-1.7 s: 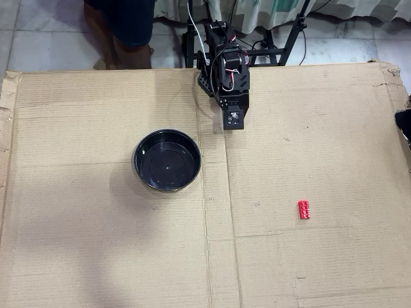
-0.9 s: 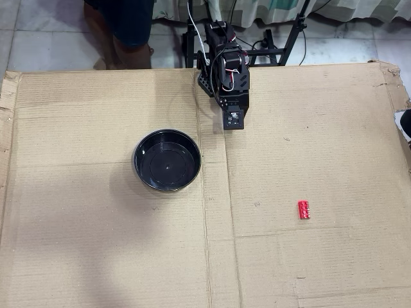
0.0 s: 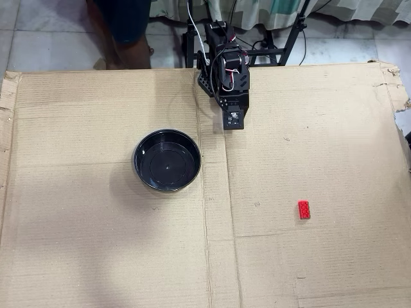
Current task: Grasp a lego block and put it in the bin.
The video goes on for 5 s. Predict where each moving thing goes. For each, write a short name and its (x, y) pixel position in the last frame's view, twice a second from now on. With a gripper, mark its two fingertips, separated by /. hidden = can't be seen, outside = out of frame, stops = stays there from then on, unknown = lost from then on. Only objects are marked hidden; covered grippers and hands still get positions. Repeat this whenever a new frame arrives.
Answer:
gripper: (235, 127)/(235, 127) (235, 127)/(235, 127) (236, 126)/(236, 126) (239, 119)/(239, 119) (246, 132)/(240, 133) (258, 141)/(243, 143) (277, 150)/(263, 154) (291, 165)/(277, 169) (299, 181)/(285, 185) (309, 190)/(295, 195) (313, 199)/(299, 204)

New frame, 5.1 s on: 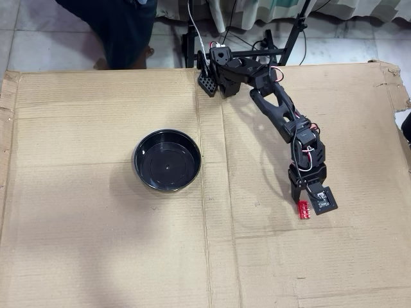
red lego block: (304, 210) (304, 210) (306, 210) (310, 210) (310, 211) (300, 212) hidden hidden hidden (185, 202) (179, 186)
gripper: (313, 200)/(300, 205) (314, 200)/(302, 205) (317, 205)/(304, 210) (318, 209)/(311, 212) (315, 211)/(309, 213) (305, 212)/(299, 214) (283, 213)/(276, 214) (252, 217)/(245, 216) (223, 212)/(216, 210) (191, 204)/(184, 202) (179, 171)/(173, 167)

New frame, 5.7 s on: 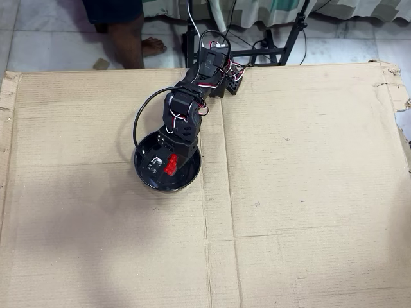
red lego block: (170, 164) (170, 167) (170, 166) (168, 175) (166, 175) stops
gripper: (178, 168)/(172, 164) (178, 171)/(172, 167) (177, 169)/(171, 165) (175, 168)/(167, 162) (184, 154)/(176, 149) (203, 137)/(194, 133) (226, 132)/(216, 130) (242, 122)/(232, 122) (243, 117)/(233, 117) (240, 119)/(231, 120) (239, 128)/(230, 129)

